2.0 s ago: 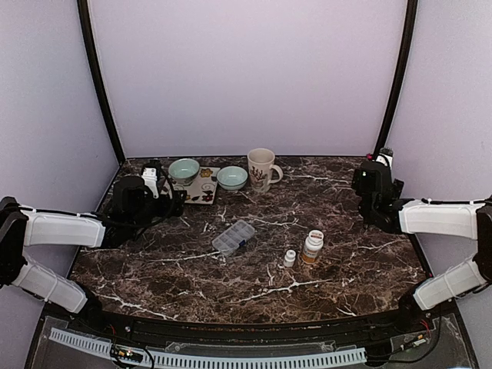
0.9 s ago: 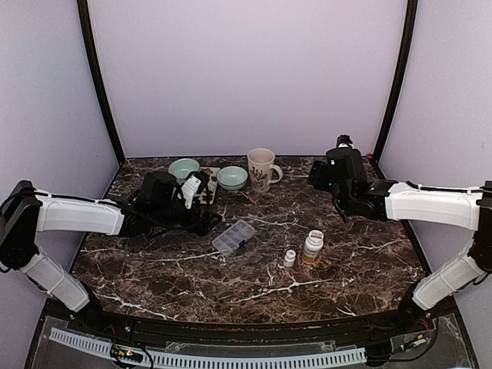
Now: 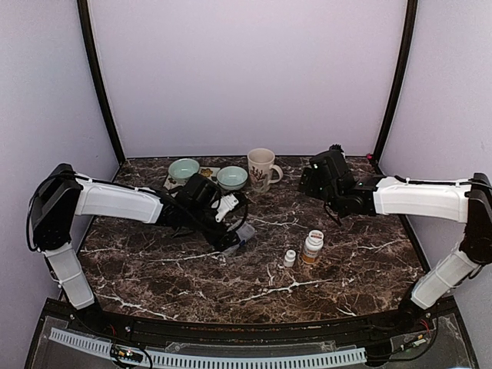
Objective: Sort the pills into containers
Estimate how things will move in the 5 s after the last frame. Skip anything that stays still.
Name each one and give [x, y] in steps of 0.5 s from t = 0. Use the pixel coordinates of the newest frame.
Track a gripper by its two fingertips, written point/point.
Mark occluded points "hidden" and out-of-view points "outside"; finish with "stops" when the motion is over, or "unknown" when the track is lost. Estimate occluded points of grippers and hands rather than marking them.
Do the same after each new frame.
clear plastic pill organizer: [234, 238] [234, 238] [236, 238] [239, 234] [236, 204] [234, 181] [235, 179] [234, 178] [234, 177] [233, 178] [225, 179]
robot's left gripper: [222, 221]/[239, 242] [220, 232]/[235, 253] [222, 236]/[234, 253] [223, 233]/[236, 249] [214, 193]/[231, 200] [222, 191]/[236, 199] [223, 188]/[236, 196] [222, 188]/[236, 197] [219, 187]/[234, 196] [217, 188]/[235, 198] [203, 188]/[222, 198]
robot's right gripper: [305, 176]/[333, 185] [304, 175]/[333, 184] [304, 176]/[332, 185] [297, 170]/[324, 177] [284, 154]/[308, 164] [254, 172]/[274, 182] [235, 182]/[252, 192] [232, 179]/[241, 185] [235, 183]/[240, 186] [237, 186]/[242, 189] [235, 192]/[241, 196]

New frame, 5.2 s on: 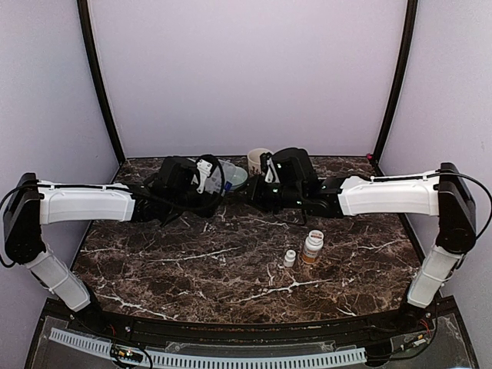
clear plastic pill organizer: [220, 180] [226, 184] [228, 188] [232, 192] [232, 194] [231, 194] [231, 196] [231, 198] [233, 200] [234, 202] [236, 207]
robot's left gripper: [202, 189]/[221, 199] [208, 194]/[226, 204] [212, 196]/[227, 205] [216, 202]/[229, 210] [215, 205]/[229, 213] [215, 205]/[229, 212] [215, 206]/[230, 214] [215, 208]/[230, 216] [216, 211]/[231, 220] stops
robot's right gripper: [234, 193]/[241, 197] [237, 194]/[249, 199] [243, 200]/[255, 205] [240, 196]/[251, 201] [238, 196]/[248, 201] [236, 199]/[246, 204] [233, 202]/[242, 207] [232, 201]/[240, 206] [231, 201]/[238, 206] [230, 202]/[237, 207] [233, 206]/[238, 209]

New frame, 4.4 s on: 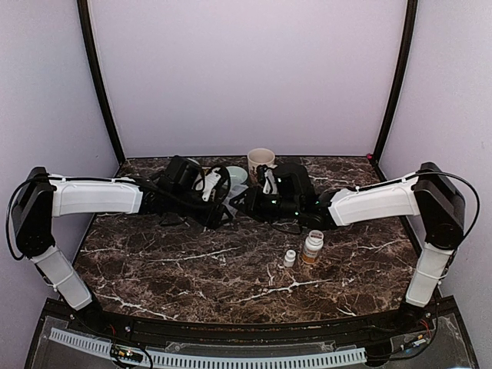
clear plastic pill organizer: [234, 201] [235, 206] [237, 211] [239, 216] [239, 218] [238, 220] [239, 226] [238, 228] [240, 229] [241, 229] [243, 227]
robot's left gripper: [216, 209]/[231, 219] [216, 209]/[232, 220] [213, 207]/[229, 219] [211, 206]/[232, 221] [212, 209]/[233, 224] [214, 214]/[235, 230] [215, 218]/[229, 228] [223, 221]/[230, 226] [224, 220]/[229, 225] [224, 221]/[229, 226] [223, 218]/[227, 222]
robot's right gripper: [230, 202]/[237, 207] [233, 206]/[238, 209] [237, 208]/[237, 208] [237, 210]/[237, 210] [237, 212]/[237, 212] [235, 211]/[235, 211] [234, 217]/[234, 217] [235, 217]/[236, 217] [237, 219]/[242, 225] [234, 211]/[242, 217] [239, 198]/[250, 201]

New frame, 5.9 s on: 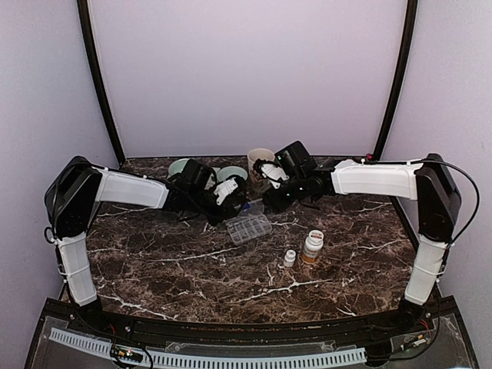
clear plastic pill organizer: [248, 222] [249, 224] [249, 225] [248, 224] [245, 222] [248, 219] [251, 219] [254, 219] stops
robot's left gripper: [236, 213]/[237, 215] [238, 216]/[239, 218] [238, 218]/[239, 222] [236, 216]/[238, 220] [231, 208]/[237, 219] [228, 197]/[237, 207] [233, 204]/[242, 214] [236, 217]/[245, 227] [236, 216]/[245, 225] [236, 215]/[245, 225] [235, 212]/[245, 221]
robot's right gripper: [264, 202]/[275, 192] [261, 212]/[270, 200] [257, 215]/[265, 203] [256, 209]/[258, 205] [259, 207]/[260, 206] [266, 209]/[266, 208] [270, 207]/[271, 206] [271, 205]/[272, 204] [271, 206]/[274, 204] [269, 210]/[278, 203] [269, 210]/[277, 203]

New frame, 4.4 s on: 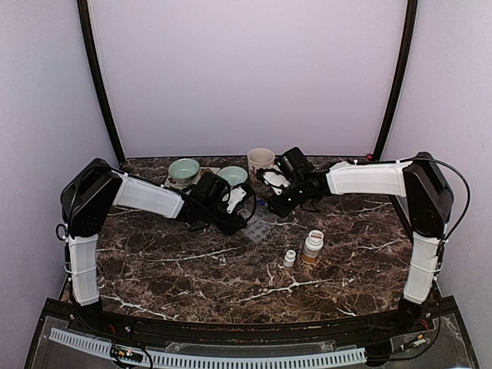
robot's left gripper: [236, 216]/[245, 225] [235, 214]/[245, 223] [235, 209]/[245, 218] [235, 213]/[245, 222] [235, 213]/[245, 222] [235, 213]/[245, 221] [237, 202]/[248, 210] [211, 158]/[236, 169] [205, 170]/[228, 177] [216, 186]/[244, 200] [220, 194]/[247, 209]
robot's right gripper: [270, 209]/[277, 203] [269, 210]/[278, 203] [269, 209]/[277, 202] [273, 210]/[280, 205] [275, 217]/[283, 211] [274, 214]/[284, 207] [275, 194]/[288, 186] [287, 151]/[317, 147] [307, 127]/[334, 131] [315, 165]/[342, 167] [309, 198]/[336, 194]

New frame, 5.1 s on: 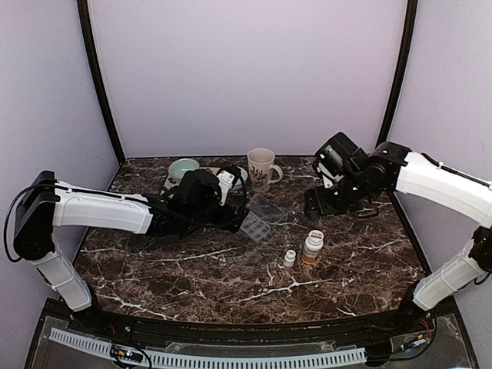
orange pill bottle with white cap: [312, 247] [312, 247] [312, 247] [312, 247] [312, 247] [314, 244] [307, 230] [296, 210] [278, 199] [268, 198] [260, 197]
robot's left gripper: [221, 195]/[248, 211] [223, 193]/[250, 208] [224, 193]/[251, 209] [225, 193]/[252, 208] [224, 195]/[251, 210] [227, 199]/[254, 213] [233, 205]/[259, 214] [241, 203]/[257, 206] [252, 201]/[257, 203] [254, 202]/[255, 203] [252, 205]/[251, 205]
robot's right gripper: [306, 212]/[332, 207] [304, 239]/[329, 233] [301, 246]/[325, 239] [303, 245]/[324, 239] [305, 245]/[322, 241] [307, 244]/[321, 240] [308, 224]/[323, 221] [297, 200]/[311, 200] [276, 192]/[289, 194] [266, 190]/[279, 194] [257, 191]/[269, 196]

